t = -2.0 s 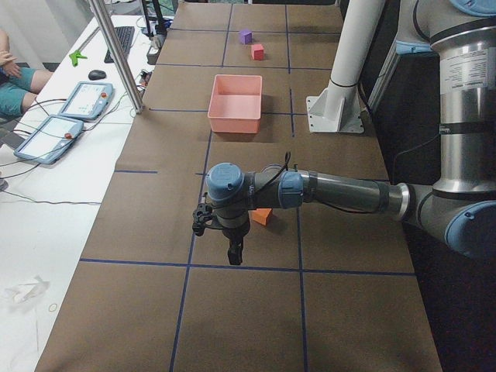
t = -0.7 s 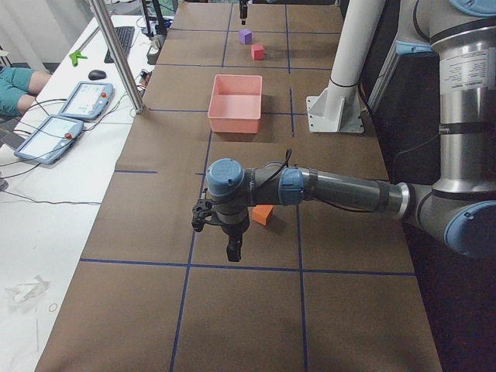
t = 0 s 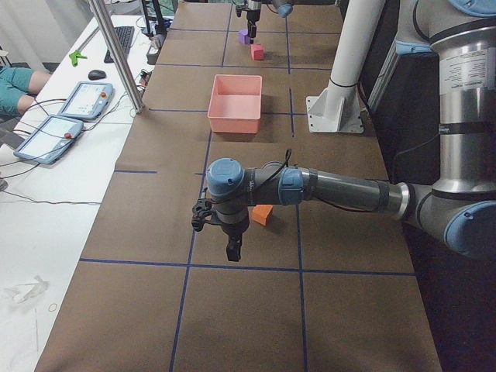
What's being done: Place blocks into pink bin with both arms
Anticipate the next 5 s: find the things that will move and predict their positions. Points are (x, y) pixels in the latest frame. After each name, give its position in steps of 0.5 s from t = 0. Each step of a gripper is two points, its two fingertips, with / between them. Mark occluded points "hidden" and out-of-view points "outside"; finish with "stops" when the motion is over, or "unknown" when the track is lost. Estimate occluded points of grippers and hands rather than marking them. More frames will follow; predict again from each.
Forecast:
red block: (257, 52) (257, 52) (255, 53) (250, 55) (244, 58) (240, 75) (236, 98) stops
robot's left gripper: (237, 257)/(242, 230) (237, 258)/(242, 231) (237, 257)/(242, 230) (237, 257)/(242, 230) (238, 257)/(242, 230) (237, 257)/(242, 230) (234, 251)/(239, 225) (205, 220)/(216, 197) (219, 197)/(222, 176) (229, 188)/(224, 170) (226, 189)/(221, 172)
robot's right gripper: (253, 44)/(251, 37) (258, 52)/(255, 44) (261, 57)/(259, 50) (259, 57)/(256, 52) (248, 62)/(247, 57) (240, 75)/(241, 68) (236, 77)/(238, 67) (227, 58)/(228, 49) (221, 33)/(219, 25) (217, 12)/(213, 6) (217, 3)/outside

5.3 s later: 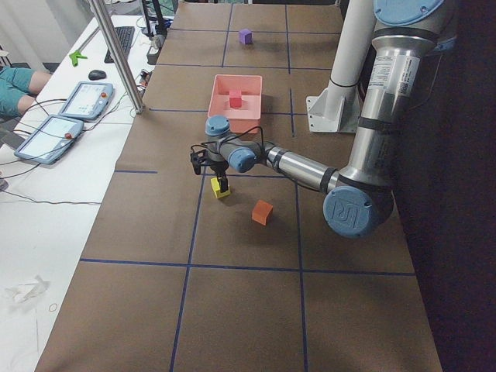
yellow block: (221, 187) (221, 187) (221, 187) (220, 177) (215, 149) (211, 120) (212, 111) (215, 111) (219, 112) (220, 112) hidden
robot's left gripper: (223, 192)/(218, 175) (222, 194)/(217, 178) (223, 197)/(219, 180) (222, 189)/(219, 178) (213, 165)/(211, 154) (207, 129)/(206, 119) (220, 104)/(220, 94) (226, 101)/(225, 86) (226, 101)/(226, 86) (226, 101)/(226, 87) (226, 106)/(227, 92)
robot's right gripper: (218, 3)/outside (218, 2)/outside (218, 3)/outside (219, 3)/outside (227, 4)/outside (234, 7)/(229, 1) (235, 7)/(230, 1) (236, 16)/(231, 10) (243, 29)/(237, 23) (249, 34)/(242, 29) (249, 37)/(244, 33)

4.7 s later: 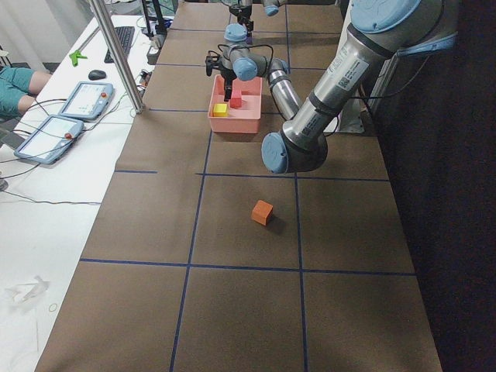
purple block: (246, 36) (242, 34) (238, 32) (234, 30) (239, 44) (243, 60) (247, 83) (244, 103) (243, 109) stops
robot's left gripper: (226, 102)/(226, 87) (224, 113)/(226, 99) (206, 136)/(215, 123) (204, 175)/(218, 160) (223, 217)/(239, 200) (227, 219)/(243, 201) (231, 210)/(244, 192) (238, 201)/(251, 183) (246, 207)/(259, 190) (251, 209)/(263, 193) (252, 212)/(264, 196)
robot's right gripper: (250, 35)/(243, 30) (249, 37)/(244, 33) (245, 36)/(240, 32) (238, 32)/(235, 28) (237, 40)/(237, 35) (246, 62)/(247, 57) (248, 85)/(250, 78) (249, 90)/(252, 80) (247, 78)/(248, 68) (246, 70)/(247, 61) (246, 69)/(247, 60)

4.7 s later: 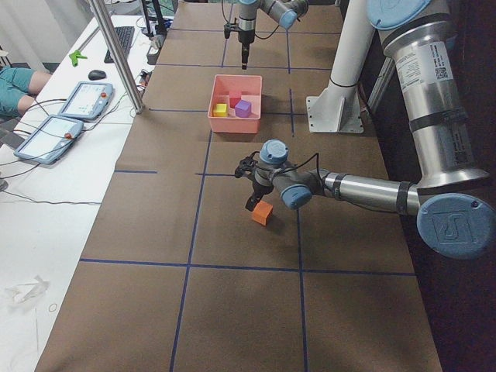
orange block: (262, 212) (262, 212) (262, 212) (263, 212) (259, 193) (251, 152) (241, 111) (237, 115) (235, 117) hidden hidden
robot's left gripper: (252, 209)/(264, 193) (253, 214)/(265, 198) (254, 219)/(266, 202) (257, 220)/(267, 205) (261, 209)/(268, 198) (243, 159)/(249, 150) (236, 107)/(240, 98) (227, 96)/(231, 85) (214, 108)/(222, 96) (192, 146)/(206, 132) (196, 206)/(209, 185)
robot's right gripper: (246, 70)/(247, 60) (246, 69)/(247, 60) (247, 69)/(248, 59) (248, 68)/(249, 59) (245, 63)/(245, 54) (237, 45)/(234, 36) (239, 22)/(234, 14) (246, 10)/(241, 3) (251, 8)/(246, 2) (254, 7)/(250, 1) (253, 6)/outside

